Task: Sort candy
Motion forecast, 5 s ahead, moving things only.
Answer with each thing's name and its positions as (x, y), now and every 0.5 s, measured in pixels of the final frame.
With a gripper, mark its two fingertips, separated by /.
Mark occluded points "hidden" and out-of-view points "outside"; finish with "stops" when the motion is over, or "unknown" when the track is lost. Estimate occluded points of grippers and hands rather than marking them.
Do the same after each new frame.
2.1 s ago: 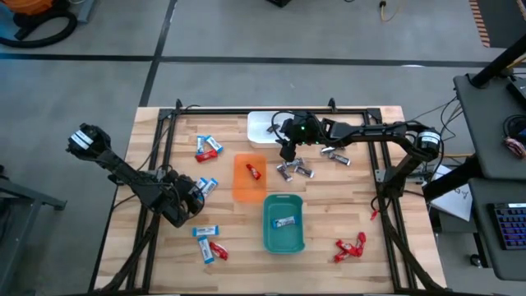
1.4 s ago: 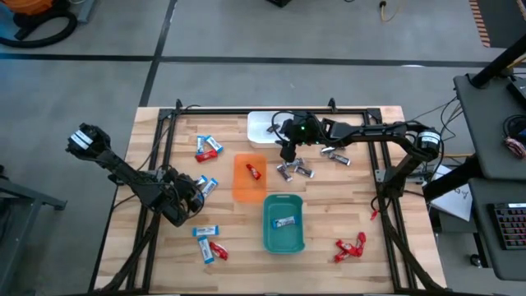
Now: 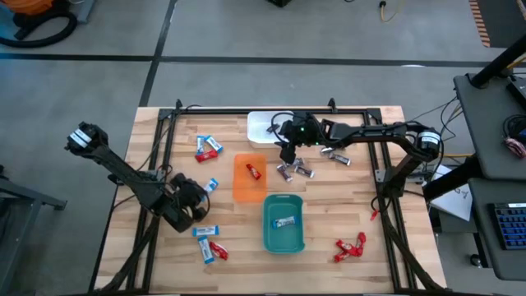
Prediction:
blue and white candy bar: hidden hidden (224, 197) (228, 197) (232, 196) (235, 195) (236, 195) (245, 197) (266, 202) (284, 210) (285, 213)
robot's left gripper: (207, 192)/(207, 192) (216, 194)/(216, 194) (223, 196)/(223, 196) (232, 198)/(232, 198) (234, 197)/(234, 197) (235, 195)/(235, 195) (235, 195)/(235, 195) (234, 193)/(234, 195) (230, 189)/(232, 193) (226, 180)/(227, 183) (224, 177)/(225, 179)
robot's right gripper: (275, 142)/(278, 134) (272, 159)/(271, 150) (261, 182)/(258, 172) (259, 198)/(256, 187) (252, 198)/(249, 187) (242, 200)/(240, 189) (235, 198)/(233, 192) (239, 197)/(239, 195) (270, 202)/(269, 201) (286, 209)/(286, 208) (287, 208)/(286, 202)

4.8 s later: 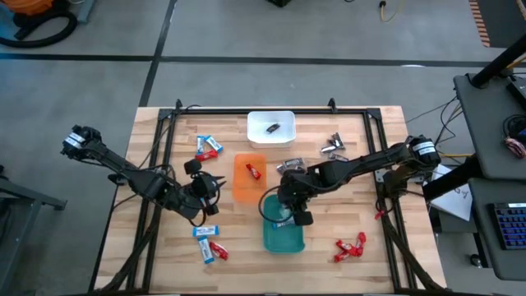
red wrapped candy: (206, 155) (206, 155) hidden (206, 155) hidden hidden hidden (210, 159) (220, 160) (231, 164) (244, 173)
robot's left gripper: (224, 178)/(225, 180) (221, 178)/(222, 180) (211, 166)/(211, 168) (207, 158)/(208, 160) (209, 151)/(213, 157) (206, 152)/(210, 160) (205, 149)/(209, 156) (208, 155)/(208, 155) (211, 153)/(211, 153) (237, 166)/(237, 166) (252, 175)/(252, 176)
robot's right gripper: (286, 207)/(285, 203) (290, 208)/(288, 201) (290, 208)/(289, 200) (290, 208)/(288, 200) (290, 208)/(288, 200) (290, 208)/(288, 200) (289, 208)/(287, 200) (289, 208)/(287, 200) (289, 208)/(287, 200) (296, 206)/(294, 200) (301, 201)/(301, 195)

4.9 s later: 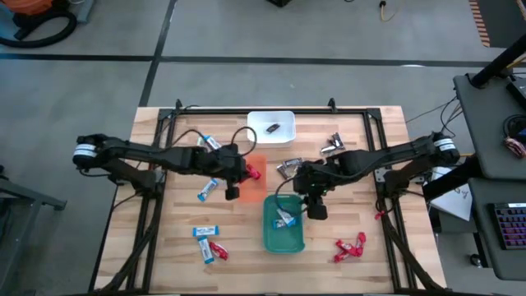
red wrapped candy: (242, 171) (251, 178) (251, 184) stops
robot's left gripper: (250, 175)/(250, 175) (252, 176)/(252, 177) (250, 176)/(251, 180) (249, 172)/(249, 178) (241, 180)/(241, 185) stops
robot's right gripper: (301, 202)/(300, 196) (302, 201)/(301, 194) (305, 195)/(306, 187) (313, 175)/(316, 168) (326, 162)/(330, 156) (338, 161)/(342, 155) (337, 159)/(341, 154) (335, 161)/(338, 156) (333, 161)/(335, 159) (334, 158)/(339, 150) (336, 161)/(342, 152)

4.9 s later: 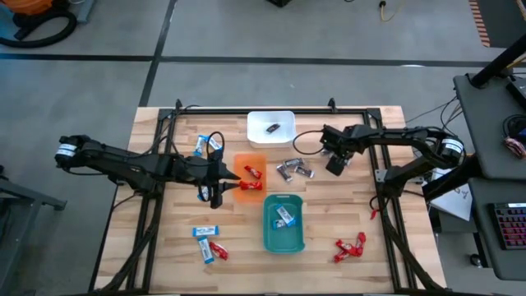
brown and silver candy bar: (339, 159) (339, 159) (338, 158) (332, 155) (310, 144) (291, 131) (285, 127) (283, 130) (281, 133) stops
robot's right gripper: (337, 161)/(342, 152) (335, 161)/(340, 152) (335, 161)/(337, 157) (332, 161)/(332, 160) (308, 151)/(309, 150) (286, 128)/(286, 127) (284, 126)/(284, 126) (285, 125)/(286, 122) (284, 127)/(287, 122) (293, 145)/(294, 140) (307, 167)/(308, 162)

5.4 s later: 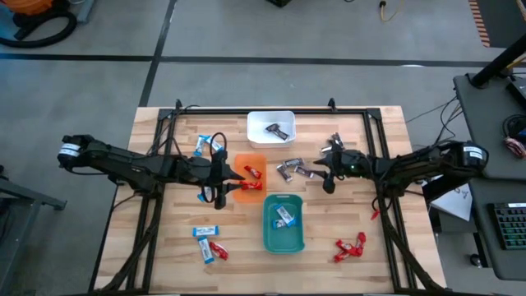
brown and silver candy bar: (304, 171) (304, 171) (305, 171) (305, 172) (299, 163) (288, 149) (276, 131) (274, 131) (274, 132) stops
robot's left gripper: (245, 179)/(245, 184) (246, 179)/(246, 184) (246, 179)/(246, 184) (246, 179)/(246, 184) (246, 179)/(246, 184) (246, 179)/(246, 184) (242, 181)/(243, 186) (233, 184)/(233, 188) (229, 184)/(230, 189) (213, 189)/(214, 193) (207, 194)/(208, 198)
robot's right gripper: (311, 171)/(313, 163) (307, 175)/(310, 164) (303, 175)/(305, 168) (304, 172)/(305, 169) (302, 164)/(303, 162) (287, 147)/(288, 146) (279, 132)/(279, 131) (274, 130)/(275, 129) (273, 129)/(277, 124) (276, 132)/(280, 125) (279, 145)/(283, 137)

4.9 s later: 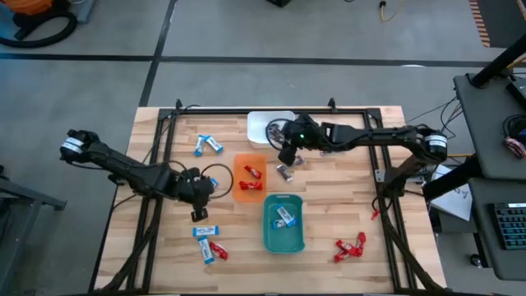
robot's left gripper: (208, 195)/(209, 199) (207, 188)/(210, 196) (206, 186)/(210, 196) (206, 189)/(208, 193) (209, 190)/(210, 193) (211, 192)/(212, 193) (216, 190)/(218, 196) (215, 187)/(218, 198) (215, 189)/(217, 196) (217, 191)/(217, 191) (214, 190)/(214, 191)
robot's right gripper: (279, 141)/(282, 134) (282, 156)/(285, 148) (282, 161)/(285, 154) (282, 162)/(285, 154) (282, 166)/(285, 158) (282, 166)/(285, 159) (282, 169)/(284, 161) stops

